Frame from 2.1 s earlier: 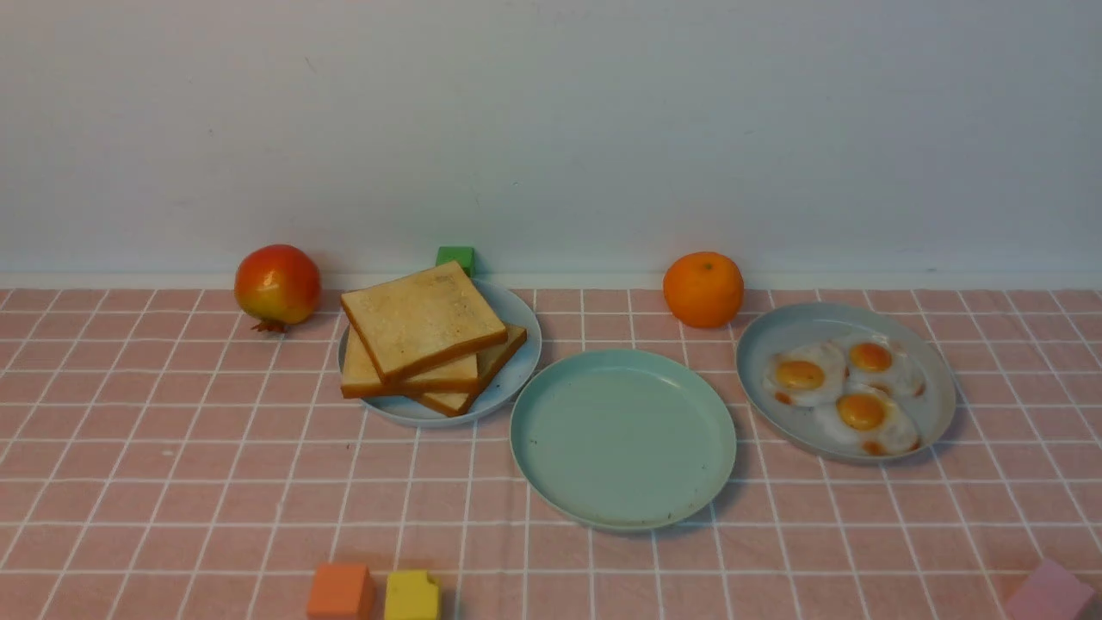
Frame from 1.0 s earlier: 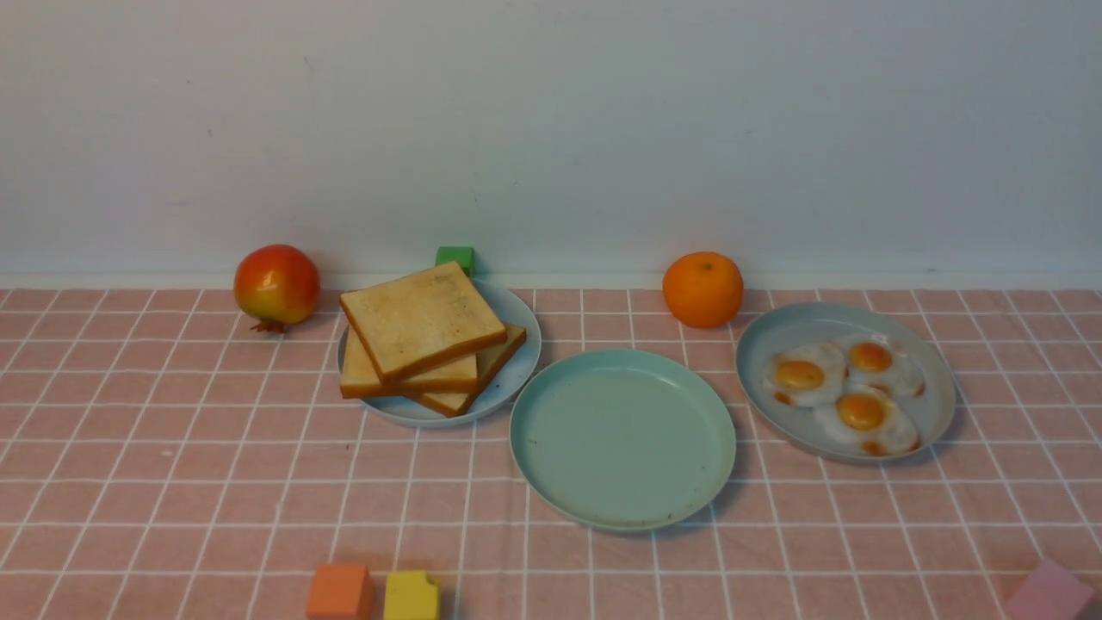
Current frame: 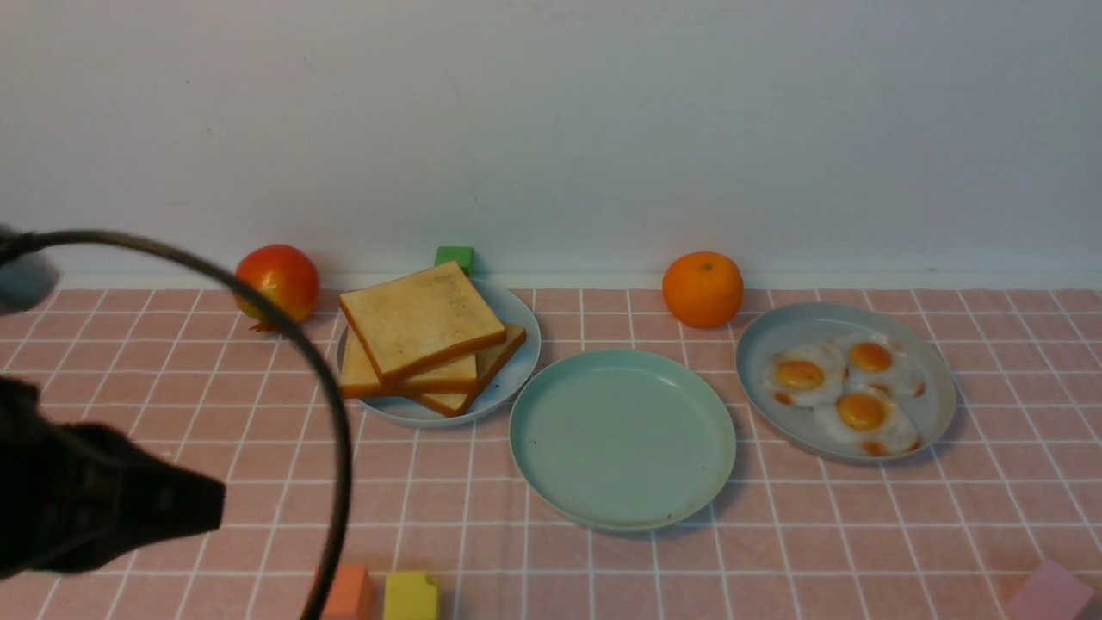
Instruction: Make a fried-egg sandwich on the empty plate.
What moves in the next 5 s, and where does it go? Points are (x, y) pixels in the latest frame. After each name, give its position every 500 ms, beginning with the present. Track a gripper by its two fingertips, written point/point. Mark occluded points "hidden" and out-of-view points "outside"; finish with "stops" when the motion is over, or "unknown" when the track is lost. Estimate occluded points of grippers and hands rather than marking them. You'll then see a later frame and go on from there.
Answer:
toast slice: (422, 322) (422, 322) (422, 322) (422, 322) (422, 322) (420, 321) (425, 310) (510, 339) (612, 426) (615, 429) (616, 437)
robot's left gripper: (208, 511)/(210, 511) (421, 431)/(422, 431) (426, 480)/(428, 481) (456, 406)/(457, 406) (436, 328)/(449, 338) (436, 326)/(462, 356) (449, 336)/(452, 339) (602, 356)/(604, 360) (646, 448)/(647, 452) (638, 416)/(661, 473) (670, 220)/(709, 248)

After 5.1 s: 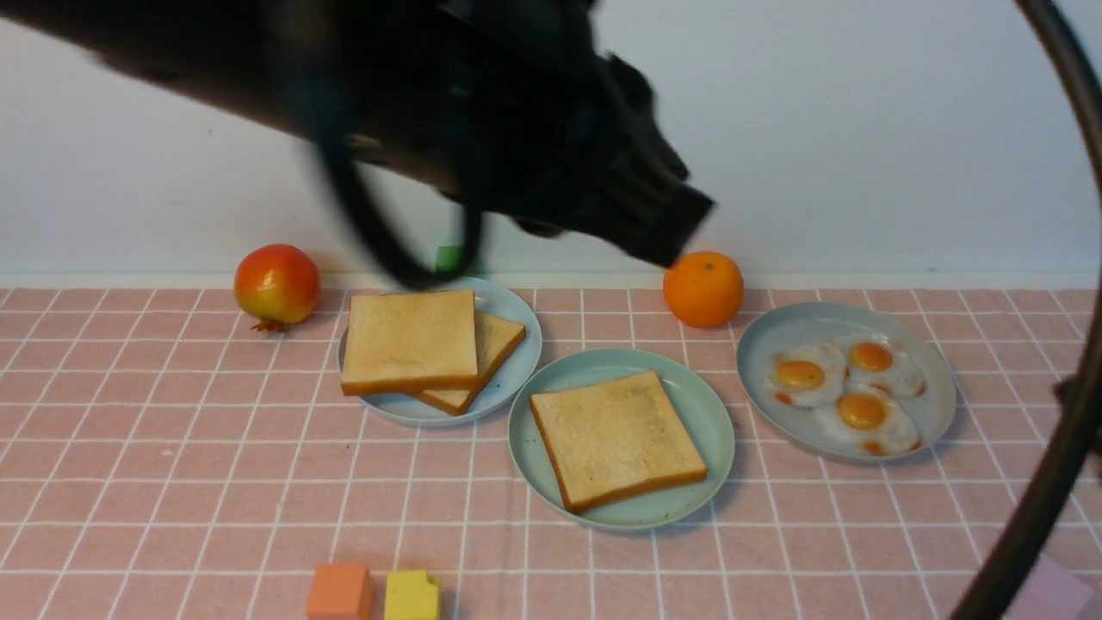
fried egg: (802, 374) (802, 374) hidden hidden hidden hidden hidden hidden hidden hidden (610, 420)
robot's left gripper: (641, 189)/(650, 195) (250, 593)/(252, 596) (199, 566)/(201, 568) (202, 571)/(203, 574) (198, 600)/(200, 603) (195, 595)/(196, 598) (176, 610)/(178, 613) (175, 612)/(176, 615) (175, 611)/(176, 614) outside (416, 451)/(417, 452)
robot's right gripper: (1060, 404)/(1065, 401) (832, 389)/(847, 367) (782, 411)/(801, 364) (791, 412)/(805, 364) (788, 393)/(792, 376) (818, 328)/(823, 317) (641, 378)/(647, 365) (594, 407)/(599, 395) (587, 424)/(598, 393) (592, 413)/(631, 353) (1077, 346)/(1077, 346)

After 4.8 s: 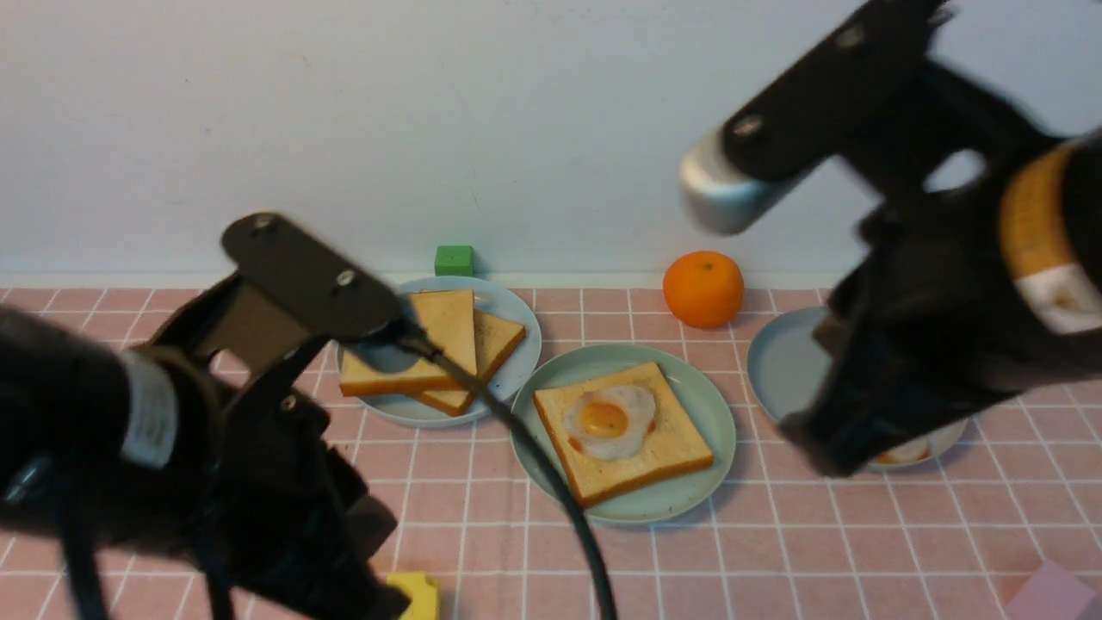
toast slice: (410, 343) (410, 343) (410, 343) (410, 343) (431, 337) (483, 323) (592, 390) (609, 407) (611, 413) (625, 425) (613, 413)
robot's left gripper: (359, 537)/(361, 539) (414, 385)/(416, 386) (424, 346)/(444, 386) (425, 353)/(439, 394) (428, 371)/(432, 386) (435, 318)/(438, 328) (644, 436)/(649, 448) (634, 417)/(640, 426) (649, 425)/(655, 434) (662, 439)/(667, 448) (645, 422)/(651, 431)
robot's right gripper: (826, 345)/(833, 338) outside outside outside outside outside outside outside outside outside outside

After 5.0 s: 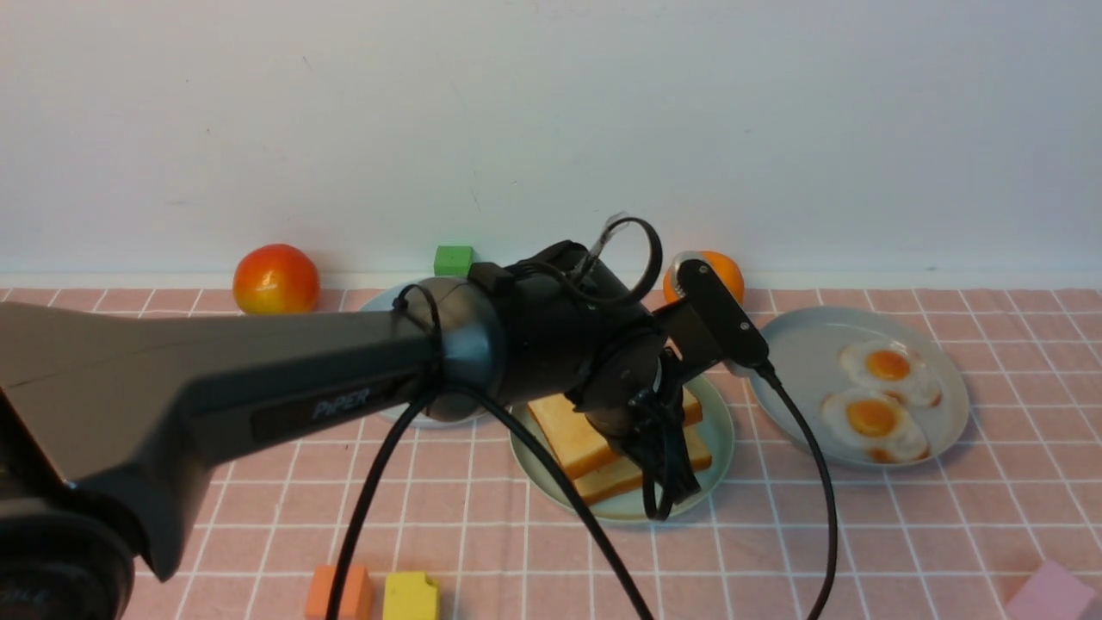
robot's left gripper: (645, 422)/(651, 431) (647, 411)/(661, 435) (642, 412)/(664, 444) (571, 278)/(574, 280) (311, 521)/(313, 523) (315, 551)/(317, 553) (316, 555)/(318, 557) (316, 555)/(318, 557) (318, 556)/(319, 558) (323, 568)/(325, 572) (323, 577)/(326, 582)

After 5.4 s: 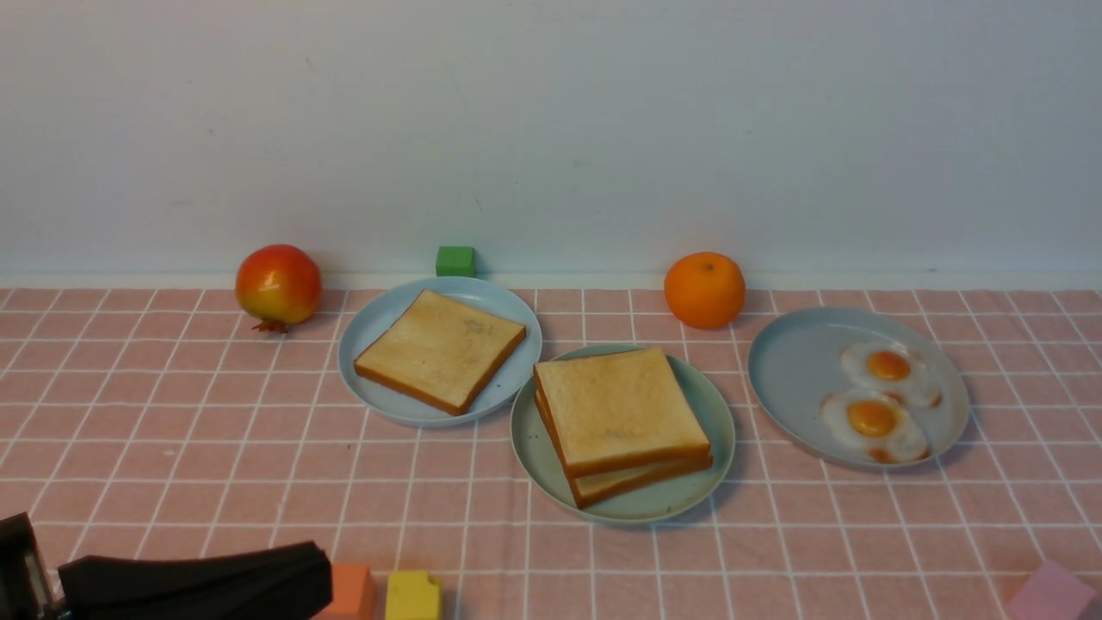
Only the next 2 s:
robot's left gripper: (319, 573)/(322, 578) outside outside stops

